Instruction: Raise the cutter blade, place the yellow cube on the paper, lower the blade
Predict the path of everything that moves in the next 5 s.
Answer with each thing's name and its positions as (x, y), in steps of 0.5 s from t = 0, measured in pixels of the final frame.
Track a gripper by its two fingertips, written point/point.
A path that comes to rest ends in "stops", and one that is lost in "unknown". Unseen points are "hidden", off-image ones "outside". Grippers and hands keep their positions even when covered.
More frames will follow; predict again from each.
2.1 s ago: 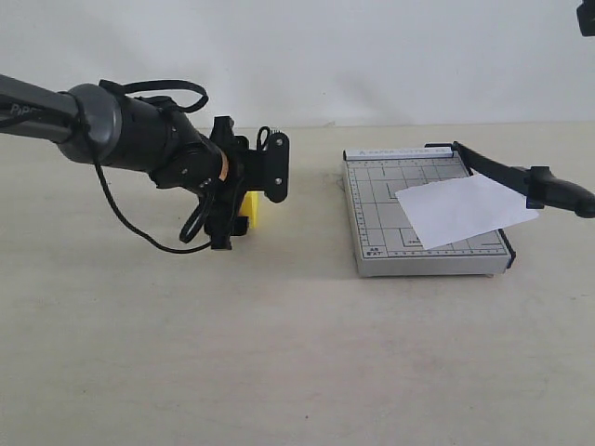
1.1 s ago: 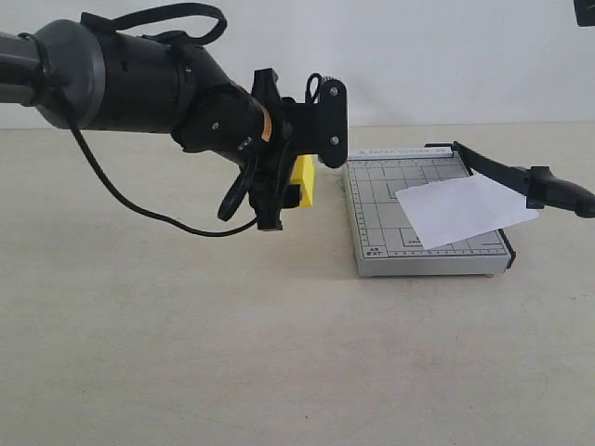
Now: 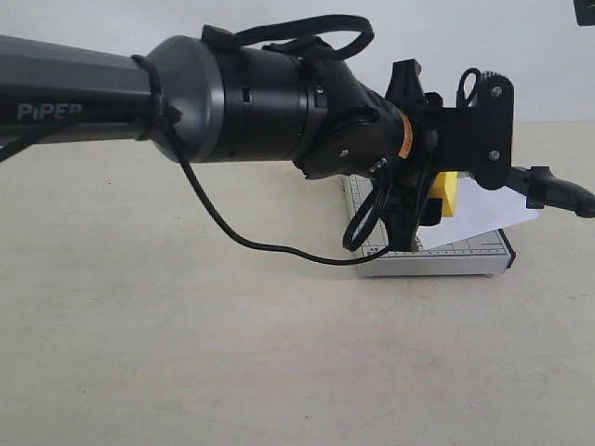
yellow cube: (418, 175) (407, 192) (396, 190) (401, 194) (402, 196) (401, 195) (403, 194) (404, 194) (407, 194) (408, 194) (403, 196)
left gripper: (428, 210)/(423, 158) (419, 224)/(414, 174) (406, 218)/(402, 172) (412, 223)/(408, 177) (412, 225)/(408, 179) (410, 223)/(407, 179) (413, 221)/(409, 177) (416, 220)/(411, 176) (418, 219)/(414, 175) (419, 219)/(415, 174) (416, 216)/(411, 166)

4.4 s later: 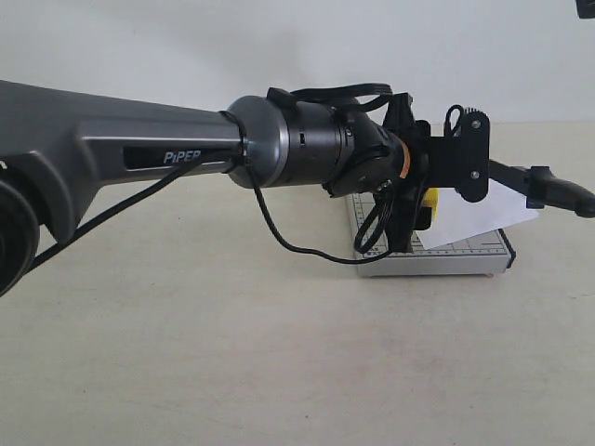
left gripper: (420, 218)/(416, 175) (416, 223)/(411, 173) (416, 186)/(412, 138) (366, 125)/(378, 83) (231, 97)/(229, 56) (174, 62)/(167, 33) (141, 24)/(134, 9) (126, 5)/(119, 0) (115, 9)/(109, 0) outside outside
right gripper: outside outside outside outside outside outside outside outside (546, 108)/(593, 108) (537, 158)/(593, 158) (537, 180)/(593, 181)

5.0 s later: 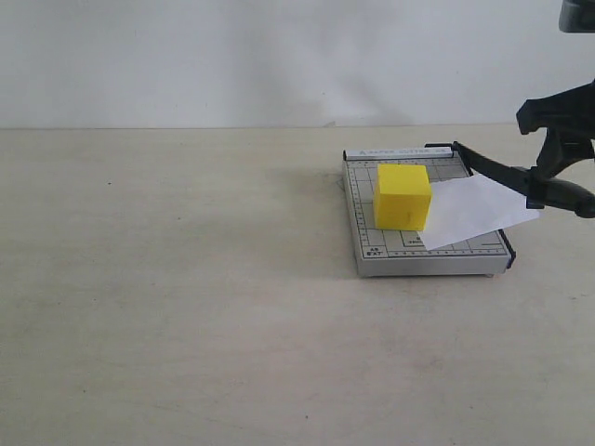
black cutter blade arm: (528, 182) (528, 182) (528, 182) (525, 202) (520, 219) (515, 231) (518, 225) (525, 203) (528, 188) stops
right gripper: (537, 180)/(593, 181) (533, 193)/(593, 193) (546, 196)/(571, 197) (539, 225)/(562, 226) (535, 254)/(558, 254) (531, 275)/(553, 275) (534, 265)/(556, 265) (543, 231)/(567, 231) (551, 198)/(582, 197) (576, 177)/(593, 177) outside

